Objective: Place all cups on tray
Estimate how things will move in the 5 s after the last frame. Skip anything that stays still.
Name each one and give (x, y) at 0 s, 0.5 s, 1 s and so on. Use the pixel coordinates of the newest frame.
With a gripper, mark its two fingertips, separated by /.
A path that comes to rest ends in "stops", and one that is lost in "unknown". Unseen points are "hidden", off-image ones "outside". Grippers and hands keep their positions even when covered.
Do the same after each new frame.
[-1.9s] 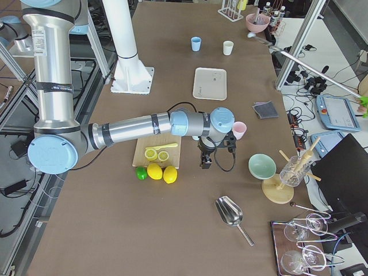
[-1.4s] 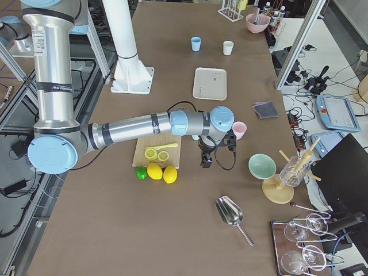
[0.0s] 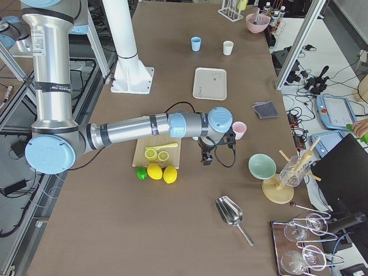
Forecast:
robot's left gripper: outside outside outside outside outside outside outside outside/(208, 0) (210, 9)/(209, 13) (205, 20)/(204, 25) (199, 28)/(198, 34)
robot's right gripper: (200, 143)/(203, 161) (200, 144)/(203, 162) (203, 146)/(206, 164) (203, 140)/(208, 157) (201, 126)/(205, 142) (198, 128)/(201, 142) (197, 130)/(200, 143) (198, 132)/(198, 133) (205, 105)/(205, 106) (200, 88)/(200, 88) (204, 85)/(203, 90)

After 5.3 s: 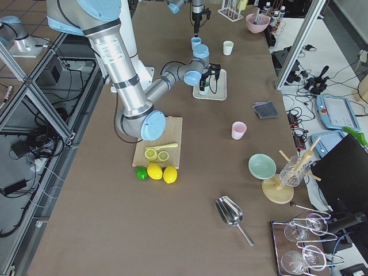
blue cup: (196, 44) (198, 46) (201, 51) (205, 62) (208, 71) (208, 74) stops
pink cup: (239, 131) (239, 131) (239, 131) (239, 131) (239, 131) (238, 130) (237, 126) (230, 107) (223, 98) (216, 90) (215, 90)
white cup: (228, 48) (228, 48) (228, 48) (228, 48) (228, 48) (228, 48) (228, 48) (228, 48) (228, 48) (227, 49) (221, 62)
robot's left gripper: (197, 32)/(195, 38) (196, 40)/(196, 41) (202, 44)/(202, 44) (207, 57)/(207, 57) (208, 68)/(208, 68) (215, 56)/(215, 60) (230, 32)/(229, 39) (233, 32)/(232, 38) (229, 38)/(228, 43) (227, 44)/(227, 45) (222, 57)/(222, 57)
robot's right gripper: (205, 81)/(204, 90) (210, 85)/(208, 96) (222, 107)/(221, 118) (232, 123)/(232, 134) (241, 126)/(240, 137) (239, 127)/(238, 137) (236, 128)/(236, 130) (230, 110)/(230, 110) (219, 96)/(219, 96) (215, 93)/(215, 93) (218, 88)/(218, 95)

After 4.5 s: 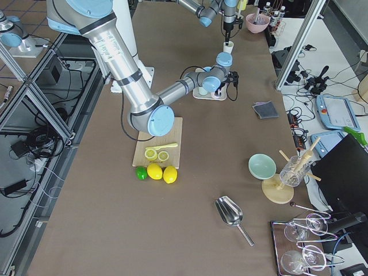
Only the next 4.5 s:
white cup: (228, 48) (221, 61) (217, 70) stops
robot's left gripper: (227, 44)/(227, 45) (223, 56)/(223, 56) (217, 62)/(217, 65) (222, 37)/(221, 43) (223, 5)/(218, 12) outside/(211, 0) outside/(203, 1) stops
robot's right gripper: (215, 93)/(215, 94) (217, 88)/(217, 95) (226, 89)/(226, 102) (231, 105)/(231, 120) (227, 127)/(229, 144) (216, 155)/(219, 174) (216, 160)/(219, 180) (214, 159)/(217, 179) (210, 163)/(213, 183) (210, 163)/(213, 183)

